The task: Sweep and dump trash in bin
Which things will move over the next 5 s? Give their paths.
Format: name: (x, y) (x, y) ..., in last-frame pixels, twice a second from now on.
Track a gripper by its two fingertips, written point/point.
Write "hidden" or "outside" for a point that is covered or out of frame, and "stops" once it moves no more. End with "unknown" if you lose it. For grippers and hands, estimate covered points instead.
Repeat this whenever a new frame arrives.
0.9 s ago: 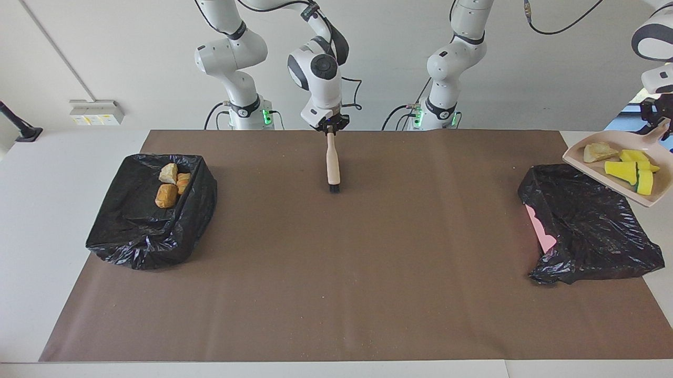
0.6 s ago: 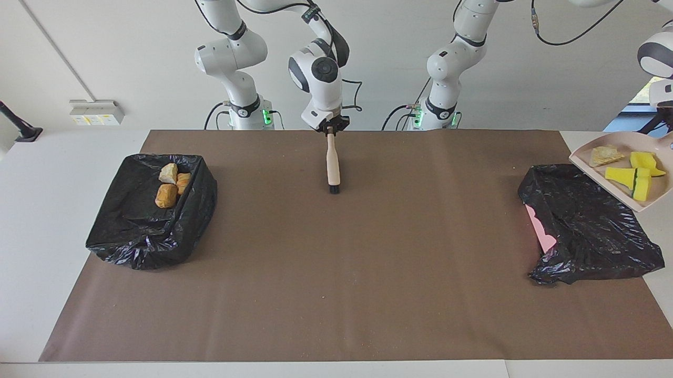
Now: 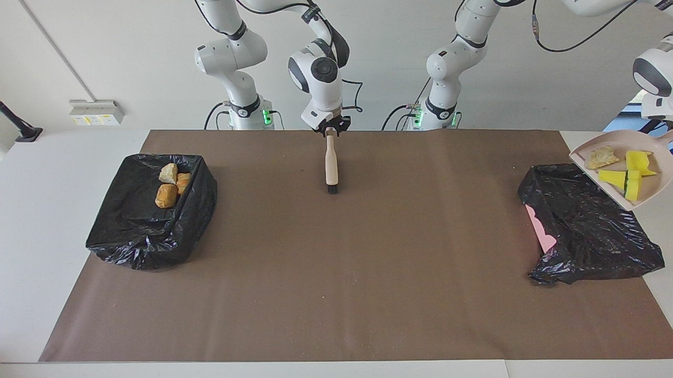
pink dustpan: (625, 166) (620, 163) (618, 157) (630, 145) (616, 153) (566, 187) (503, 211) (428, 233) (368, 250) (336, 256) (332, 257)
pale bread piece: (602, 158) (590, 159) (553, 175) (551, 176) (551, 176) hidden (551, 176) stops
yellow-green sponge: (612, 180) (598, 183) (580, 194) (579, 194) (579, 194) hidden (579, 194) stops
yellow-green sponge: (632, 186) (617, 192) (594, 207) (593, 208) (593, 208) hidden (593, 208) stops
yellow sponge piece: (638, 163) (623, 168) (600, 185) (600, 187) (598, 188) hidden (598, 188) stops
robot's left gripper: outside (668, 123)/outside (663, 111)/outside outside (658, 99)/(671, 103) (578, 140)/(591, 144) (500, 160)/(512, 162) (408, 190)/(419, 190) (361, 201)/(371, 202) (332, 212)/(342, 213) (328, 213)/(338, 213)
robot's right gripper: (326, 136)/(337, 135) (314, 147)/(341, 147) (279, 160)/(309, 160) (209, 140)/(244, 141) (138, 107)/(178, 108) (133, 113)/(173, 114) stops

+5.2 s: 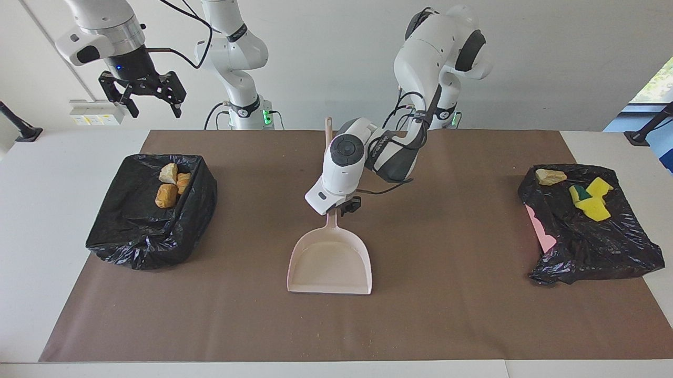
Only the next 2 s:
robot's left gripper: (325, 213)/(342, 214) (344, 216)/(375, 216) (425, 188)/(459, 186) (494, 148)/(532, 147) (531, 117)/(571, 118)

